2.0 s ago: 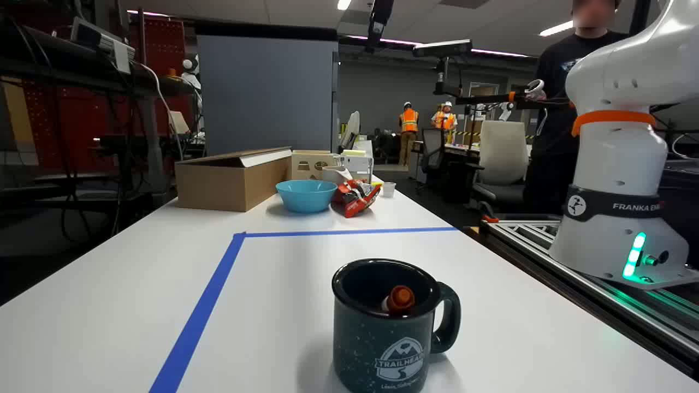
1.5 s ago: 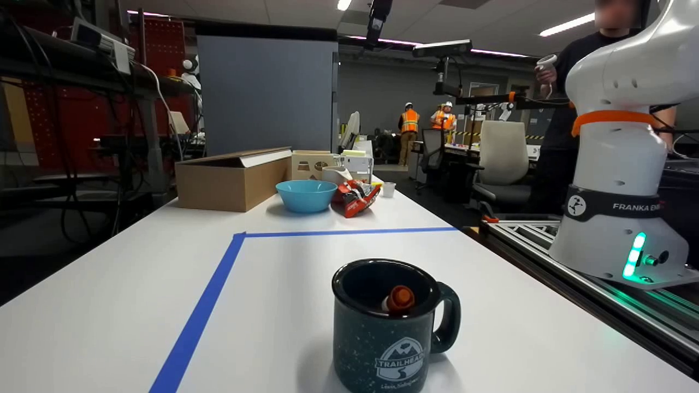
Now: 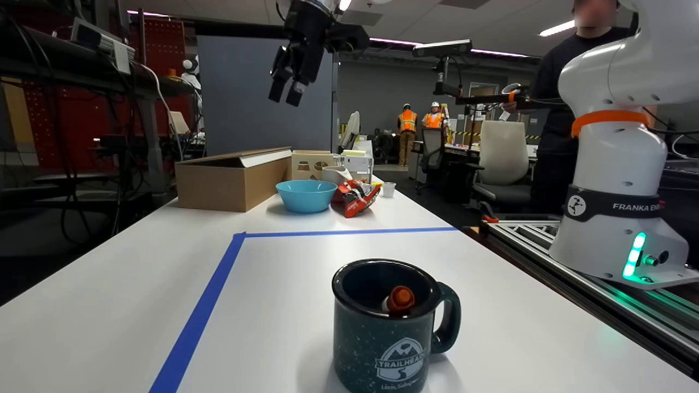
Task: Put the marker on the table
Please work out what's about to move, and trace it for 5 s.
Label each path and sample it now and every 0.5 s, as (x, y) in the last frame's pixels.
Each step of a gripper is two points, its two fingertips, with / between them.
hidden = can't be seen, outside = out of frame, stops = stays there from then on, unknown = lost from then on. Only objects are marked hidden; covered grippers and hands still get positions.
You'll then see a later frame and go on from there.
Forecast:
gripper: (273, 101)/(291, 106) (242, 81)/(275, 90) (201, 61)/(264, 73) (253, 83)/(343, 79) (258, 93)/(346, 87) (267, 140)/(363, 128) (278, 191)/(387, 169) (321, 232)/(439, 196) (392, 247)/(498, 204) (425, 233)/(519, 196) (394, 221)/(475, 198)

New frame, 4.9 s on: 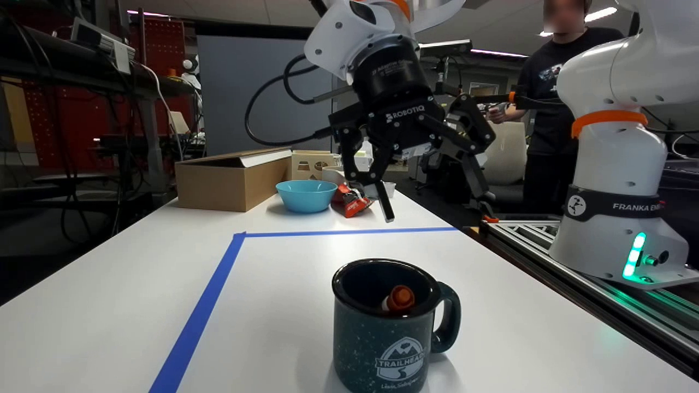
marker with red-brown cap: (389, 314) (389, 314) (389, 314) (389, 314) (389, 314) (389, 314) (389, 314) (389, 314) (390, 314) (390, 297) (385, 262)
gripper: (395, 221)/(479, 196) (406, 237)/(457, 222) (376, 244)/(426, 231) (336, 255)/(389, 242) (329, 264)/(387, 249) (344, 270)/(402, 253) (358, 279)/(411, 261) (365, 290)/(418, 270) (377, 309)/(422, 289) (388, 312)/(406, 304) (373, 286)/(392, 279)

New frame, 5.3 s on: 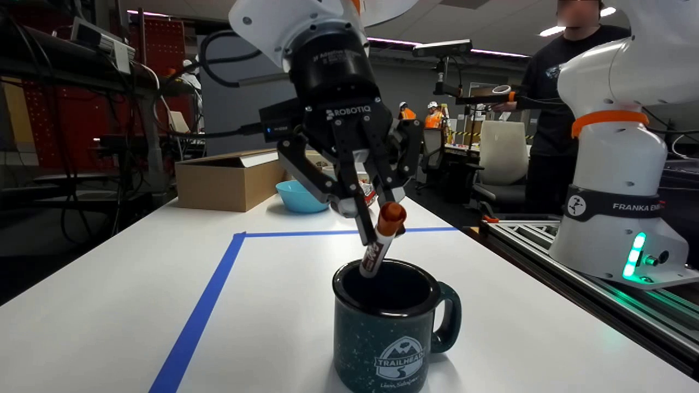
marker with red-brown cap: (381, 239) (409, 218) (434, 224) (460, 237) (476, 260) (492, 282) (508, 306) (523, 332) (539, 358) (553, 363) (567, 364)
dark green speckled mug: (390, 325) (390, 325) (390, 325) (390, 325) (390, 325) (390, 325) (385, 326) (368, 331) (351, 335) stops
gripper: (373, 244)/(394, 238) (400, 221)/(417, 216) (427, 227)/(442, 222) (453, 240)/(468, 235) (468, 259)/(482, 254) (486, 288)/(501, 281) (503, 312)/(518, 303) (507, 325)/(529, 311) (476, 327)/(538, 290) (447, 303)/(524, 265) (425, 245)/(513, 216)

